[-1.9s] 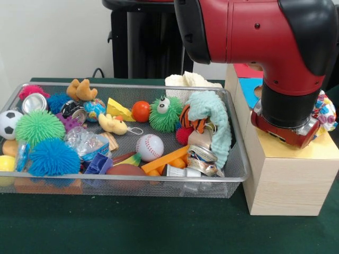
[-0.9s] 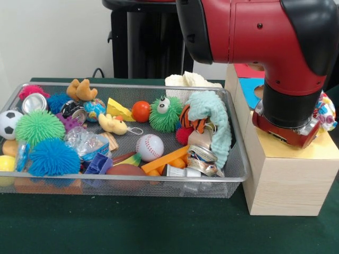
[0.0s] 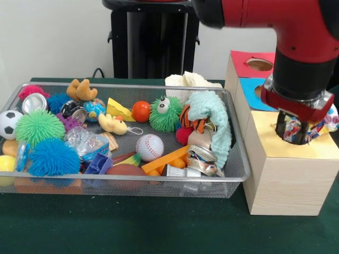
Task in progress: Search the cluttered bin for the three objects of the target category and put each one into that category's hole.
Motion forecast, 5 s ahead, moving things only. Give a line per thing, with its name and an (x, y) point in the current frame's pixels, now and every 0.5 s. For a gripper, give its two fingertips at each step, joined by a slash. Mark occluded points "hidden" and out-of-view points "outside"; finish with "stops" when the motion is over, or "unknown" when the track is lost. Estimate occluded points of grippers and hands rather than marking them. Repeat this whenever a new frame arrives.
gripper: (288, 147)/(279, 142) (296, 129)/(281, 123) (300, 129)/(278, 120) (299, 130)/(277, 121) (289, 140)/(268, 130) (289, 140)/(268, 130) (290, 136)/(269, 126) (296, 121)/(275, 111) (302, 117)/(280, 108) (315, 107)/(293, 98) (329, 100)/(307, 93)

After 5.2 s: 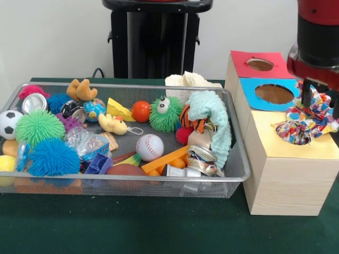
colorful polka-dot cloth: (308, 116) (309, 124) (309, 124) (309, 121) (309, 116) (309, 115) (309, 116) (308, 119) (305, 121) (305, 123) (302, 127)
gripper: (326, 119)/(304, 111) (316, 140)/(295, 131) (316, 140)/(295, 131) (322, 132)/(300, 124) outside/(321, 96) outside/(321, 84) (329, 93)/(308, 86) (310, 107)/(292, 100) (295, 108)/(295, 108) (294, 112)/(294, 112) (286, 128)/(286, 128)

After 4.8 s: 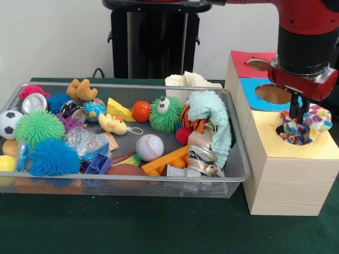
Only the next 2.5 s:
colorful polka-dot cloth: (305, 124) (297, 131) hidden hidden hidden hidden
gripper: (292, 120)/(292, 120) (275, 145)/(275, 145) (270, 162)/(270, 162) (270, 162)/(269, 161) (272, 162)/(269, 161) (273, 160)/(270, 158)

